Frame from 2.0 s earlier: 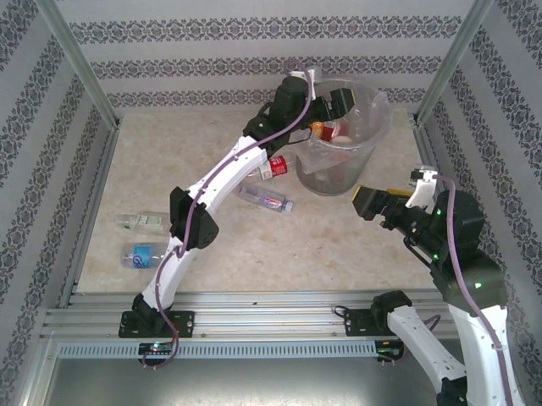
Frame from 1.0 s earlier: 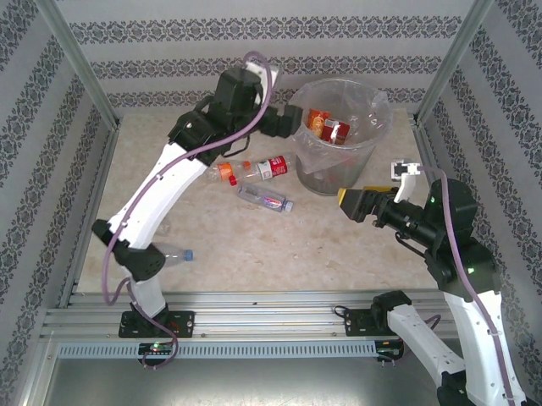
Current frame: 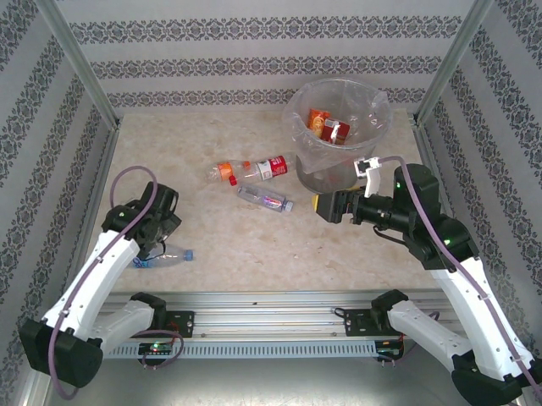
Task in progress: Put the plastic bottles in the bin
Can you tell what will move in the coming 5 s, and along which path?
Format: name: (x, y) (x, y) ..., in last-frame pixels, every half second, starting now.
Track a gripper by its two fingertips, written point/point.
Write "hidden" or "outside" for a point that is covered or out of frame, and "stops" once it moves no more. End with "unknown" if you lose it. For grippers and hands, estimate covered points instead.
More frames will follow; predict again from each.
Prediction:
blue-label water bottle: (154, 255) (154, 255) (154, 255) (153, 256) (151, 240) (188, 206) (240, 184) (262, 178) (275, 175) (293, 162) (317, 135)
robot's left gripper: (146, 245)/(168, 223) (146, 271)/(158, 244) (147, 270)/(156, 244) (146, 268)/(152, 246) (142, 248)/(148, 230) (179, 207)/(188, 194) (235, 181)/(245, 171) (256, 175)/(266, 165) (267, 177)/(277, 166) (269, 164)/(286, 149) (255, 156)/(280, 160)
robot's right gripper: (313, 199)/(334, 195) (312, 201)/(333, 197) (311, 202)/(332, 199) (310, 203)/(332, 199) (304, 203)/(324, 199) (273, 210)/(290, 205) (257, 205)/(274, 204) (259, 199)/(276, 200) (263, 198)/(277, 198) (288, 186)/(300, 187) (332, 146)/(346, 150)

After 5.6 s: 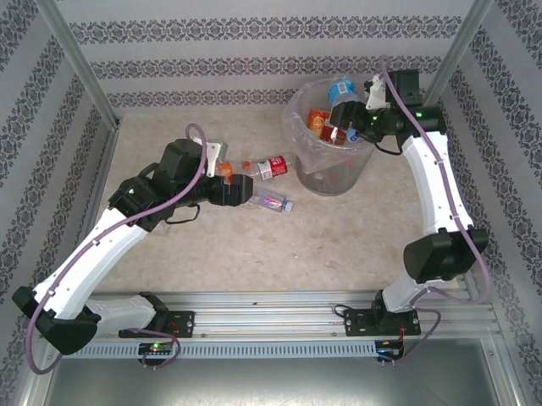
blue-label water bottle: (345, 101) (335, 117) (326, 133) (328, 133) stops
clear bottle with pale green label: (145, 222) (145, 222) (145, 222) (146, 222) (146, 222) (159, 216) (181, 206) (207, 197) (236, 189) (245, 183) (249, 180)
robot's left gripper: (218, 179)/(250, 185) (199, 187)/(232, 188) (159, 216)/(186, 198) (143, 233)/(161, 206) (139, 235)/(150, 209) (144, 230)/(150, 213) (167, 213)/(173, 199) (214, 193)/(219, 179) (239, 191)/(245, 178) (244, 185)/(249, 172) (248, 183)/(253, 168)
robot's right gripper: (333, 120)/(351, 128) (337, 118)/(362, 128) (334, 146)/(357, 152) (302, 198)/(320, 195) (289, 213)/(306, 208) (284, 217)/(302, 211) (278, 205)/(297, 200) (260, 200)/(282, 199) (252, 191)/(274, 192) (249, 187)/(269, 188) (254, 184)/(268, 185)

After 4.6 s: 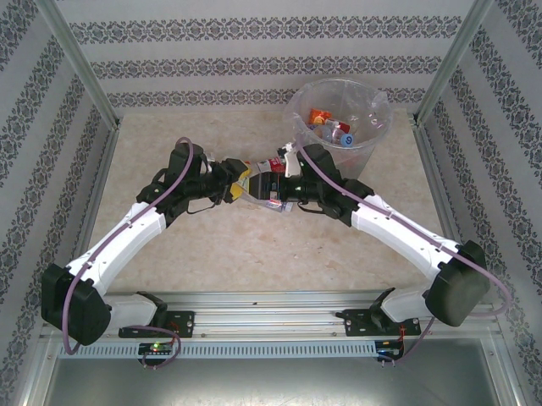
clear bottle with pale green label: (246, 182) (250, 180) (304, 143) (347, 111) (352, 100) (346, 103) stops
robot's left gripper: (245, 185)/(249, 172) (248, 185)/(254, 166) (255, 165)/(265, 145) (242, 177)/(259, 169) (231, 187)/(254, 182) (227, 191)/(252, 190) (219, 199)/(249, 197) (230, 209)/(255, 192) (243, 207)/(260, 186) (247, 207)/(260, 190) (250, 199)/(260, 188)
robot's right gripper: (248, 186)/(268, 187) (256, 184)/(269, 184) (308, 155)/(322, 157) (347, 122)/(365, 126) (349, 112)/(372, 114) (353, 113)/(383, 117) (323, 173)/(349, 174) (319, 203)/(342, 204) (320, 207)/(342, 208) (320, 208)/(342, 209) (312, 213)/(334, 214)

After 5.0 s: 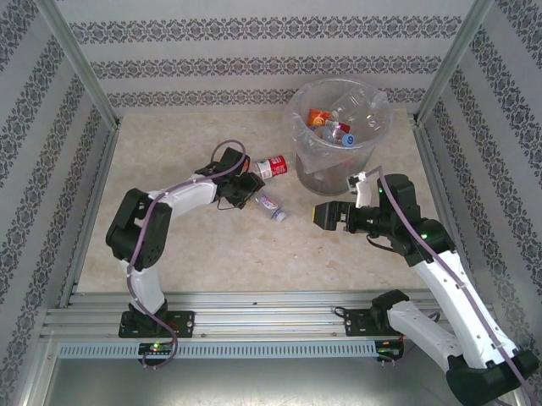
slim bottle with purple label: (264, 202) (272, 197) (277, 200) (296, 186) (323, 156) (339, 118) (335, 105) (326, 109) (314, 118) stops
robot's left gripper: (250, 198)/(260, 188) (261, 186)/(272, 177) (269, 193)/(280, 184) (264, 192)/(283, 178) (254, 174)/(272, 173) (247, 181)/(267, 185) (247, 185)/(267, 189) (245, 185)/(265, 190) (233, 185)/(258, 195) (236, 180)/(262, 193) (232, 168)/(255, 181)
robot's right gripper: (312, 213)/(333, 214) (285, 220)/(307, 219) (270, 211)/(287, 209) (278, 209)/(290, 208) (320, 165)/(333, 168) (331, 121)/(343, 128) (326, 106)/(338, 117) (322, 107)/(341, 121) (326, 115)/(349, 126) (326, 167)/(349, 171) (325, 199)/(346, 201)

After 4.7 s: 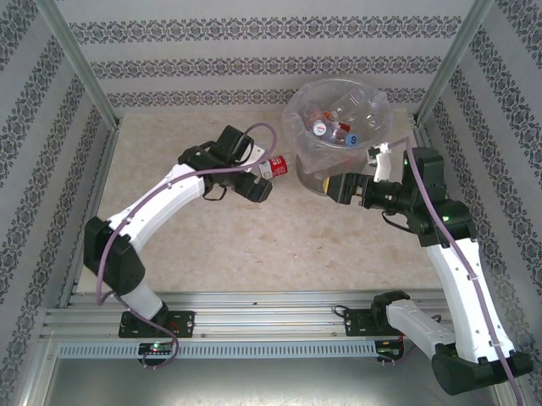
orange-label bottle with orange cap: hidden (227, 171) (227, 171) (228, 169) (229, 166) (230, 165) (229, 155) (251, 161) (279, 173) (294, 179) (300, 178)
robot's left gripper: (239, 176)/(264, 190) (217, 161)/(241, 172) (204, 163)/(226, 172) (203, 163)/(224, 172) (212, 168)/(233, 175) (214, 174)/(232, 179) (216, 168)/(230, 171) (235, 177)/(249, 177) (275, 194)/(284, 193) (290, 200)/(298, 201) (291, 198)/(304, 199)
robot's right gripper: (325, 183)/(347, 186) (325, 202)/(346, 204) (327, 206)/(348, 209) (329, 208)/(352, 211) (330, 207)/(352, 210) (330, 207)/(353, 210) (330, 201)/(352, 206) (319, 182)/(337, 189) (287, 174)/(308, 180) (285, 170)/(300, 175) (293, 167)/(306, 170)

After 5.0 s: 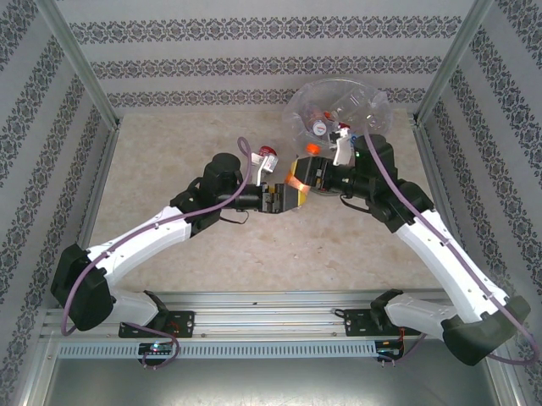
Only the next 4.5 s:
orange-label bottle with orange cap: (300, 178) (349, 134) (356, 100) (349, 87) (342, 90) (335, 94) stops
robot's left gripper: (291, 197)/(305, 198) (279, 183)/(295, 191) (266, 190)/(287, 199) (250, 196)/(275, 205) (247, 198)/(273, 206) (243, 199)/(270, 208) (240, 196)/(268, 205) (234, 183)/(259, 190) (234, 178)/(255, 187) (235, 189)/(250, 196)
robot's right gripper: (294, 167)/(306, 170) (348, 122)/(363, 126) (359, 85)/(375, 90) (348, 73)/(364, 77) (341, 77)/(358, 80) (336, 75)/(363, 80) (336, 88)/(366, 93) (331, 142)/(360, 146) (333, 190)/(358, 193) (333, 195)/(357, 199)

